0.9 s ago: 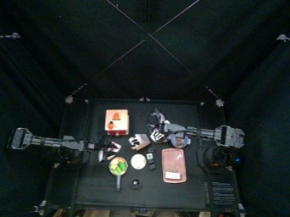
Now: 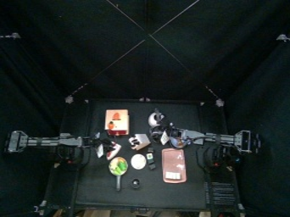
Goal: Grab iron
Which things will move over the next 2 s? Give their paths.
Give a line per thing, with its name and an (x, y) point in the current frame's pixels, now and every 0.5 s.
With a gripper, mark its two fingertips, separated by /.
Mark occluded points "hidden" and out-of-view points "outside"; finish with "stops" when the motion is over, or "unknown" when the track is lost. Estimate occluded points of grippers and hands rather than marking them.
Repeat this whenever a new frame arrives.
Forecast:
robot's left gripper: (114, 142)/(115, 150) (109, 145)/(113, 151) (108, 147)/(112, 153) (107, 148)/(113, 155) (110, 152)/(115, 159)

